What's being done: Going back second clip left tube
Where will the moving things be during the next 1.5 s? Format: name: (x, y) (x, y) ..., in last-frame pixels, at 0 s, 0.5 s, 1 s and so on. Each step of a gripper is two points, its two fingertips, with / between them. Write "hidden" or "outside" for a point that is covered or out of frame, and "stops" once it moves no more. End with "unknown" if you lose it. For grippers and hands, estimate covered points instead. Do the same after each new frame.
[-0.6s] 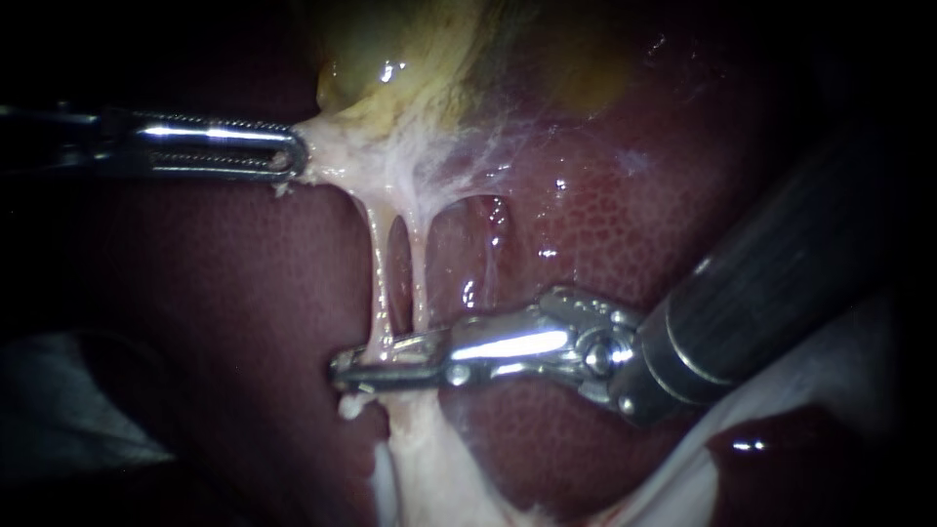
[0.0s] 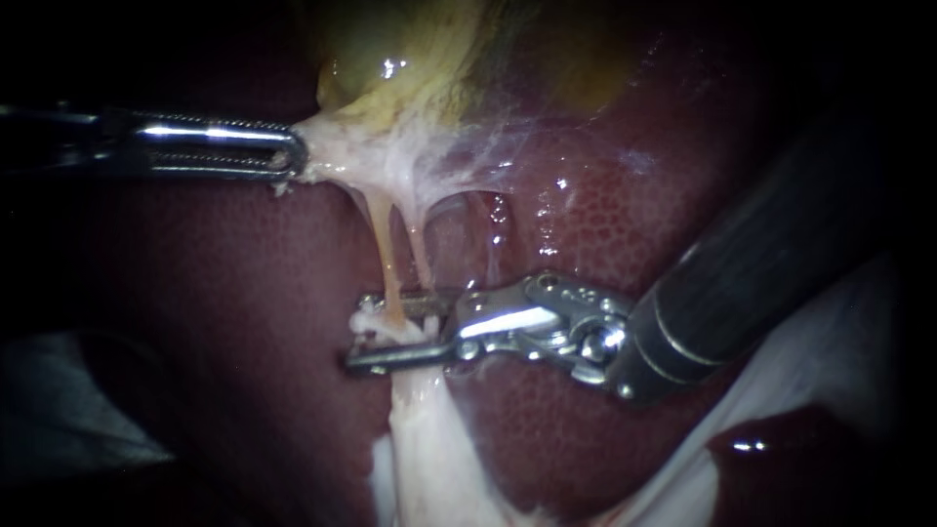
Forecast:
white surgical clip: (391, 328) (392, 337) (400, 344) (407, 351)
left gripper: (305, 146)/(303, 167) (300, 146)/(299, 168) (317, 153)/(315, 175) (335, 160)/(332, 182)
right gripper: (362, 303)/(348, 365) (425, 280)/(413, 353) (492, 264)/(486, 347) (560, 248)/(559, 342)

